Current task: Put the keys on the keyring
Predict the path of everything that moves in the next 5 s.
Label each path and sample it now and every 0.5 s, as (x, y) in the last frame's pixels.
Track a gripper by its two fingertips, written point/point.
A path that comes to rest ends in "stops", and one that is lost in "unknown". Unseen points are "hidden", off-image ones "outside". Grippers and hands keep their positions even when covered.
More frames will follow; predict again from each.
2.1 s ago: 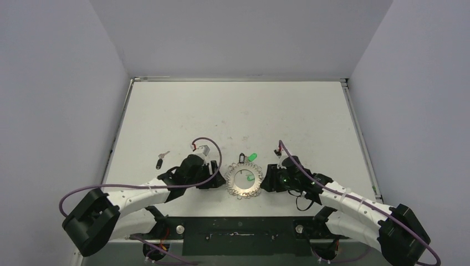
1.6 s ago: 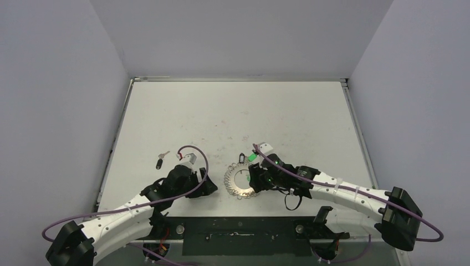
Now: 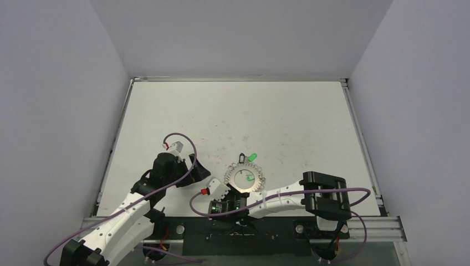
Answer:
large metal keyring with tagged keys: (244, 179) (244, 179) (244, 179) (241, 180) (237, 181) (232, 186) (233, 188) (237, 192) stops
robot's left gripper: (195, 178)/(210, 173) (194, 176)/(209, 171) (194, 176)/(209, 171) (193, 175)/(208, 171) (195, 171)/(208, 168) (200, 161)/(210, 163) (210, 156)/(217, 165) (233, 174)/(235, 185) (237, 176)/(238, 182) stops
robot's right gripper: (234, 201)/(238, 196) (239, 197)/(240, 196) (241, 195)/(241, 195) (238, 194)/(238, 194) (230, 194)/(230, 194) (229, 190)/(229, 190) (236, 183)/(236, 183) stops

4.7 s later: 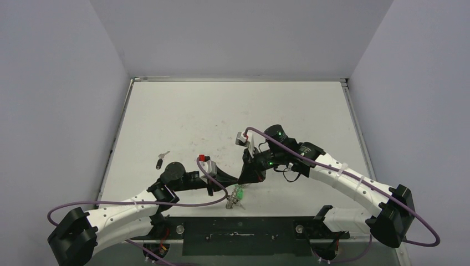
robot's right gripper: (238, 182)/(238, 182) (238, 181)/(238, 181) (238, 182)/(238, 182) (238, 182)/(238, 182) (238, 182)/(238, 182) (239, 176)/(242, 168) (240, 176)/(243, 166) (235, 184)/(236, 180) (234, 183)/(235, 182) stops

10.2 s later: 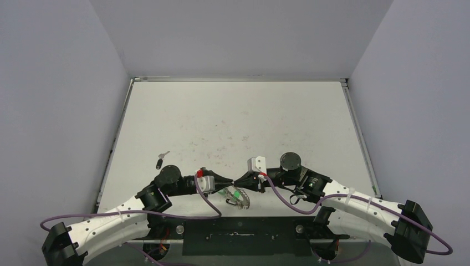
large metal keyring with tagged keys: (235, 195) (234, 193) (229, 191) (228, 191) (228, 191) (228, 190) (228, 188) (228, 186) (229, 188) stops
robot's left gripper: (234, 182)/(234, 183) (233, 181)/(233, 181) (227, 181)/(227, 181) (227, 181)/(227, 181) (227, 182)/(227, 182) (225, 178)/(226, 182) (224, 181)/(225, 185) (226, 177)/(227, 181) (226, 177)/(227, 181) (226, 181)/(227, 186) (227, 181)/(227, 185)
robot's right gripper: (234, 185)/(234, 185) (234, 183)/(234, 180) (236, 186)/(236, 175) (230, 188)/(229, 181) stops

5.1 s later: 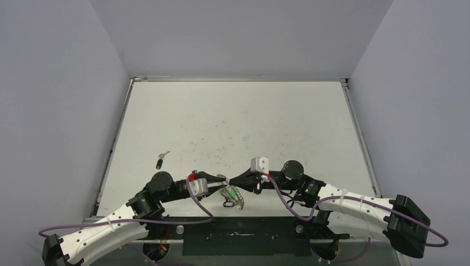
robot's right gripper: (229, 183)/(229, 183) (229, 183)/(229, 183) (229, 183)/(229, 183) (230, 184)/(230, 184) (231, 183)/(231, 180) (231, 182)/(232, 171) (227, 183)/(227, 177) (226, 181)/(226, 181) stops

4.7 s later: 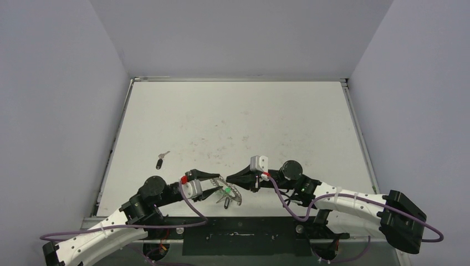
large metal keyring with tagged keys: (226, 190) (227, 193) (227, 194) (226, 195) (222, 193) (220, 192) (221, 195) (216, 199) (210, 203) stops
robot's left gripper: (221, 177)/(223, 185) (224, 180)/(225, 183) (226, 183)/(226, 183) (224, 185)/(224, 185) (221, 187)/(221, 187) (219, 188)/(219, 188) (218, 188)/(218, 188) (213, 190)/(213, 190) (206, 195)/(206, 195) stops
robot's right gripper: (227, 180)/(227, 180) (225, 182)/(225, 182) (226, 182)/(226, 182) (229, 183)/(230, 173) (235, 185)/(237, 168) (235, 185)/(237, 167) (232, 185)/(235, 164) (207, 150)/(216, 137) (180, 149)/(189, 144) (164, 162)/(172, 156) (154, 156)/(165, 148)

